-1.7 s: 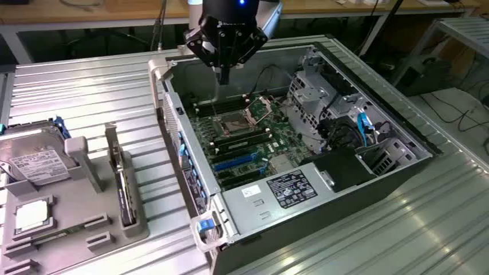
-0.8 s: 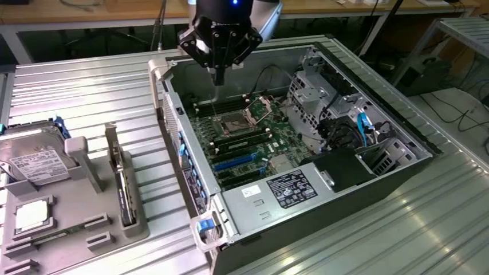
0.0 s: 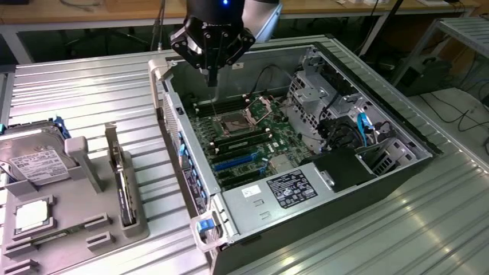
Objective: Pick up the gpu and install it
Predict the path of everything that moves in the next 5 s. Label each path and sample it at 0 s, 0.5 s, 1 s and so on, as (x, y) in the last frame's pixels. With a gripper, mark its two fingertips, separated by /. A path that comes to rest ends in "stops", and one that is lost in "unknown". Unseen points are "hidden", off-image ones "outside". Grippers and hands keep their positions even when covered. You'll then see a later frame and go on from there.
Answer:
gripper: (212, 83)/(211, 83) (208, 83)/(208, 83) (202, 85)/(201, 85) (196, 85)/(196, 85) (192, 86)/(192, 86) (189, 87)/(188, 87) (185, 87)/(184, 87) (181, 88)/(181, 88) (178, 88)/(177, 88) (174, 89)/(173, 89) (170, 90)/(169, 90)

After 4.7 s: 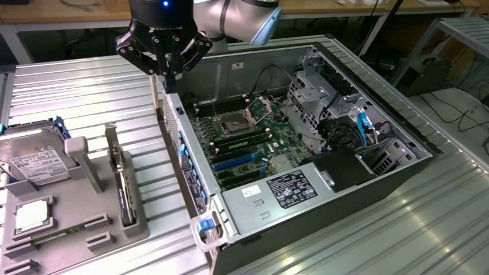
gripper: (172, 89)/(171, 90) (168, 90)/(168, 90) (164, 91)/(164, 91) (159, 92)/(158, 92) (154, 92)/(154, 92) (148, 94)/(148, 94) (144, 95)/(143, 95) (139, 98)/(139, 98) (132, 100)/(131, 100) (128, 101)/(127, 101) (126, 103)/(125, 103)

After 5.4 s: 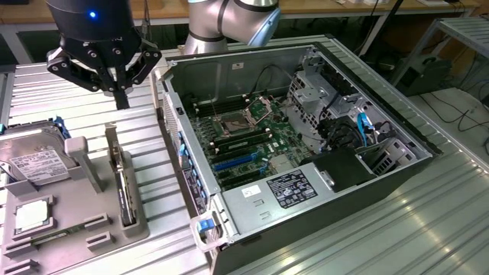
gripper: (124, 105)/(124, 105) (121, 108)/(121, 108) (120, 111)/(120, 111) (120, 115)/(119, 116) (117, 117)/(116, 118) (112, 120)/(112, 120) (106, 124)/(105, 124) (103, 125)/(102, 126) stops

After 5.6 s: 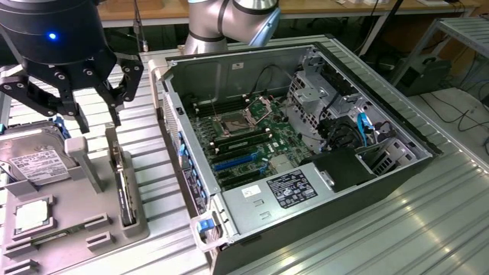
gripper: (113, 123)/(92, 128) (121, 120)/(82, 129) (124, 121)/(79, 131) (125, 127)/(80, 137) (126, 130)/(82, 140) (127, 132)/(83, 142) (127, 134)/(84, 144) (128, 136)/(85, 146) (128, 138)/(86, 148) (129, 140)/(88, 150) (130, 143)/(89, 153)

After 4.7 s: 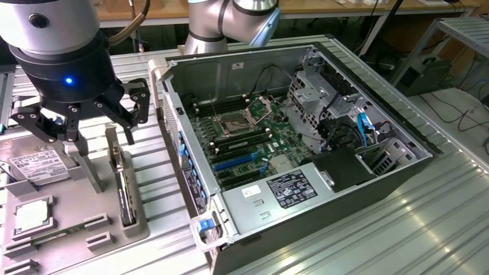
gripper: (130, 141)/(88, 151) (130, 144)/(90, 154) (131, 146)/(91, 156) (131, 148)/(91, 158) (132, 150)/(92, 160) (133, 152)/(93, 161) (133, 153)/(94, 163) (133, 154)/(95, 164) (134, 156)/(95, 165) stops

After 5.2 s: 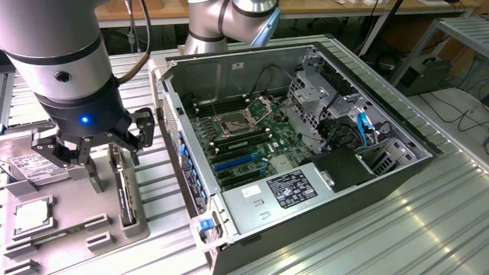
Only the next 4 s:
gripper: (135, 161)/(97, 171) (136, 164)/(98, 174) (136, 166)/(99, 176) (137, 168)/(99, 178) (137, 169)/(100, 179) (138, 171)/(101, 181) (138, 172)/(102, 183) stops

